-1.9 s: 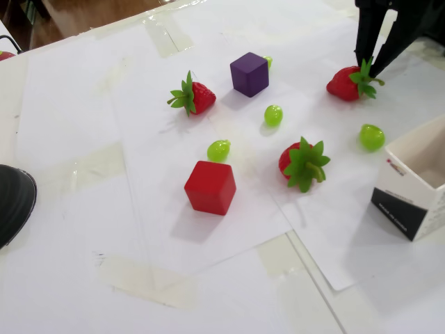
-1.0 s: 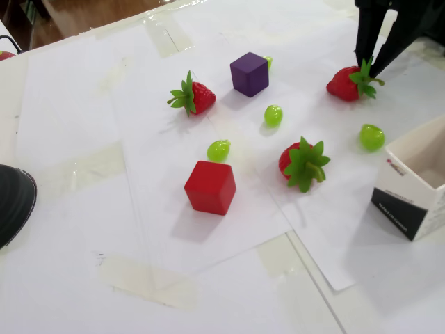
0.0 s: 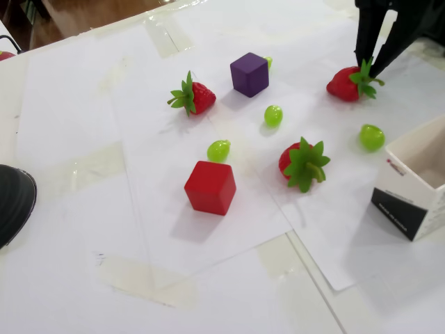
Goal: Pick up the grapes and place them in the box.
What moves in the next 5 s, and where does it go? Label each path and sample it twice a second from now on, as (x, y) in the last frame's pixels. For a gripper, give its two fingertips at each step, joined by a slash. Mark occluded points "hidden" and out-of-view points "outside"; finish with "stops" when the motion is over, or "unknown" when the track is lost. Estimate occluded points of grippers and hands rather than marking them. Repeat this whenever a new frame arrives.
green grape: (264, 63) (264, 63) (264, 63) (264, 63) (264, 63) (263, 64) (265, 60) (276, 39) hidden hidden hidden
black gripper: (364, 73)/(371, 77) (364, 73)/(371, 77) (348, 52)/(350, 56) (278, 6)/(280, 8) (264, 33)/(278, 39) (254, 58)/(274, 66) (257, 65)/(272, 72) (273, 46)/(279, 50) outside outside outside

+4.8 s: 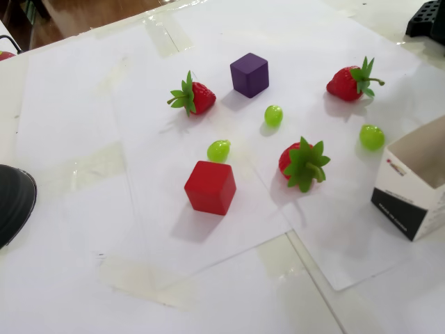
green grape: (371, 137) (371, 137) (371, 137) (370, 137) (369, 136) hidden hidden hidden hidden hidden (435, 168)
black gripper: outside outside (399, 102)/(436, 106) (379, 117)/(414, 119) (360, 131)/(391, 133) outside outside outside outside outside (258, 83)/(309, 96)

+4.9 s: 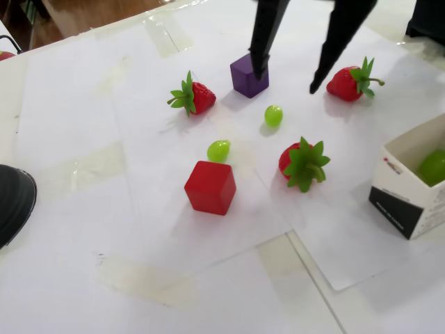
green grape: (273, 115) (273, 115) (275, 113) (284, 98) (293, 84) (318, 91) (366, 130) (414, 169) (425, 178) stops
black gripper: (259, 79)/(312, 93) (254, 98)/(296, 108) (253, 110)/(285, 119) (268, 97)/(293, 106) (284, 84)/(301, 93) (301, 83)/(326, 93) (321, 99)/(377, 112) (342, 116)/(429, 131) (262, 118)/(339, 135) (181, 118)/(238, 139) (188, 131)/(235, 151)

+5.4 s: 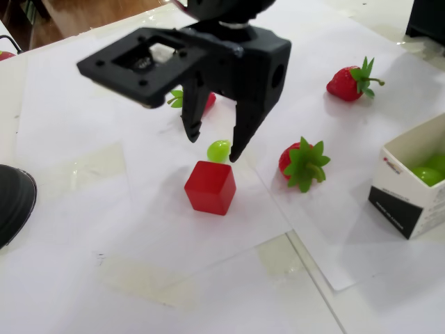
green grape: (218, 151) (219, 152) (226, 150) (266, 109) (394, 22) (444, 110) hidden hidden hidden hidden hidden
black gripper: (193, 141)/(232, 161) (209, 147)/(239, 164) (218, 149)/(239, 162) (233, 134)/(245, 145) outside (432, 108)/(444, 117) (382, 121)/(444, 133) (366, 104)/(444, 123) (361, 88)/(429, 106) (363, 73)/(403, 85) (364, 58)/(378, 65)

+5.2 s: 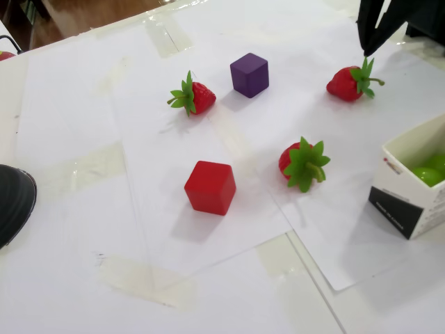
black gripper: (365, 52)/(367, 56) (365, 61)/(369, 66) (365, 70)/(372, 75) (365, 72)/(372, 77) stops

